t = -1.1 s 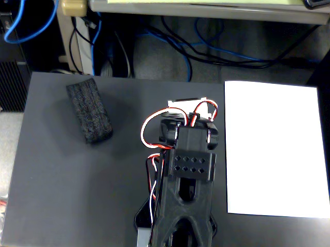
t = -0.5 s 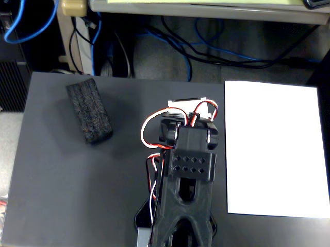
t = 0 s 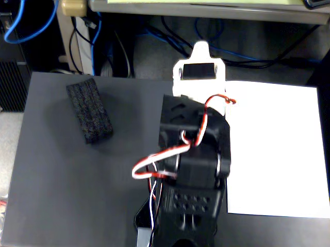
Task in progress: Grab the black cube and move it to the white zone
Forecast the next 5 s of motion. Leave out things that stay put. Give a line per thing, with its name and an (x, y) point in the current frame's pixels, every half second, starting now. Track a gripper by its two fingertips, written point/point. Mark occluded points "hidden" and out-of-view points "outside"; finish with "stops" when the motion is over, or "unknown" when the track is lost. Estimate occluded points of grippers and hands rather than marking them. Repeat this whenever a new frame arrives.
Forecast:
black foam block: (90, 111) (90, 111) (90, 111) (91, 111) (92, 111) (93, 111) (92, 78) (136, 79) (210, 103) (271, 123) (276, 124)
white robot gripper: (201, 42)/(201, 48) outside (66, 53)/(97, 40) (66, 72)/(101, 57) (66, 104)/(107, 86) (67, 136)/(113, 114) (75, 83)/(108, 80) (122, 76)/(145, 85) (194, 102)/(208, 116) (255, 123)/(262, 141) (259, 126)/(266, 144)

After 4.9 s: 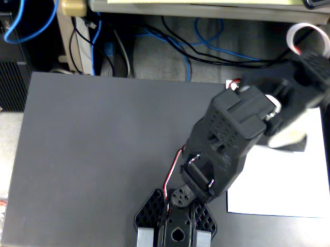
black foam block: (278, 126) (268, 118) stops
white robot gripper: (262, 127)/(270, 145) (245, 123)/(251, 138) (247, 106)/(256, 128) (254, 55)/(257, 126) outside outside (196, 28)/(198, 37) (190, 52)/(192, 58) (198, 80)/(197, 86) (178, 120)/(179, 126) (179, 120)/(180, 126)

